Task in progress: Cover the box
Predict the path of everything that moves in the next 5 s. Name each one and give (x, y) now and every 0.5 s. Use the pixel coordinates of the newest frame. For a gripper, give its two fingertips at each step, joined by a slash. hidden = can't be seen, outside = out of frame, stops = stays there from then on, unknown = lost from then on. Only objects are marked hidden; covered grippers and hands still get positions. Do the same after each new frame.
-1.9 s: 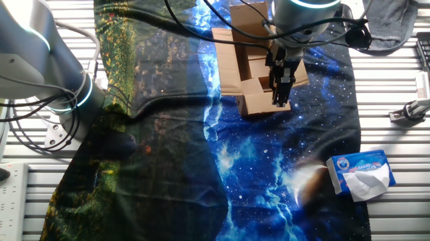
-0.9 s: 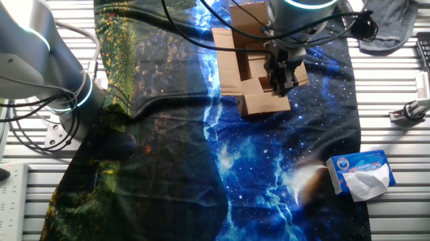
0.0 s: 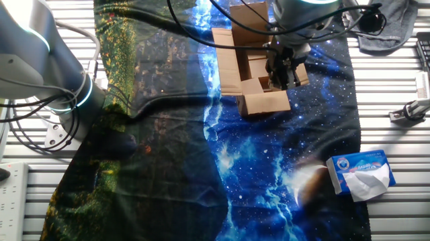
gripper: (272, 86)/(272, 86) (272, 85)/(272, 85) (271, 87)/(271, 87) (272, 99)/(272, 99) (286, 116)/(286, 116) (285, 121)/(285, 121) (277, 119)/(277, 119) (276, 116)/(276, 116) (278, 113)/(278, 113) (279, 110)/(279, 110) (279, 107)/(279, 107)

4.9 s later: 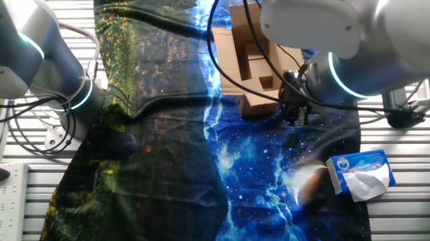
gripper: (278, 107)/(278, 107) (279, 103)/(279, 103) (274, 93)/(274, 93) (275, 83)/(275, 83) (275, 81)/(275, 81) (274, 83)/(274, 83) (271, 86)/(271, 86) (270, 88)/(270, 88) (269, 89)/(269, 89) (271, 84)/(271, 84) (273, 82)/(273, 82)

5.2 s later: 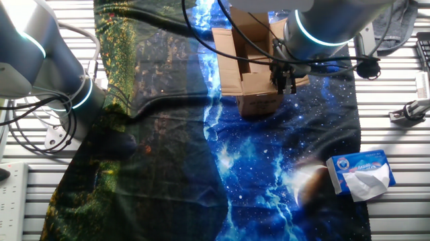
gripper: (273, 82)/(273, 82) (272, 83)/(272, 83) (271, 82)/(272, 85) (270, 86)/(272, 93) (269, 88)/(271, 97) (268, 88)/(271, 98) (269, 93)/(269, 94) (269, 93)/(270, 94) (269, 86)/(271, 95) (271, 82)/(271, 84) (274, 79)/(274, 79)

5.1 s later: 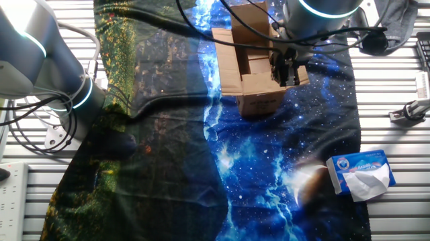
gripper: (274, 78)/(274, 78) (274, 81)/(274, 81) (274, 81)/(274, 81) (273, 81)/(273, 81) (268, 71)/(268, 71) (265, 48)/(265, 48) (265, 44)/(265, 44) (266, 44)/(266, 44) (265, 44)/(265, 44) (264, 42)/(264, 42) (257, 27)/(257, 27)

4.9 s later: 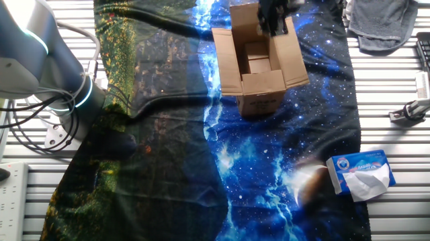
gripper: (260, 35)/(260, 35) (253, 16)/(253, 16) (249, 3)/(249, 3) (248, 1)/(248, 1) (248, 1)/(248, 1) (248, 0)/(248, 2) outside/(249, 5) outside/(248, 4) outside/(248, 6) outside/(249, 9) (245, 7)/(248, 13)

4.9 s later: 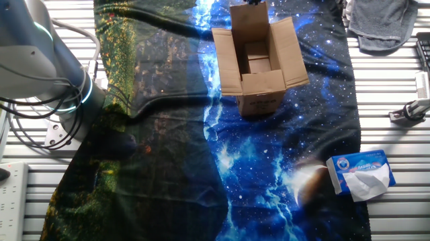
gripper: (246, 3)/(249, 12) (246, 7)/(248, 13) (246, 7)/(248, 13) (246, 7)/(248, 13) (246, 7)/(248, 13) (248, 14)/(250, 19) (250, 18)/(253, 23) (252, 24)/(255, 29) (252, 27)/(256, 32) (253, 30)/(256, 35) (253, 33)/(256, 38)

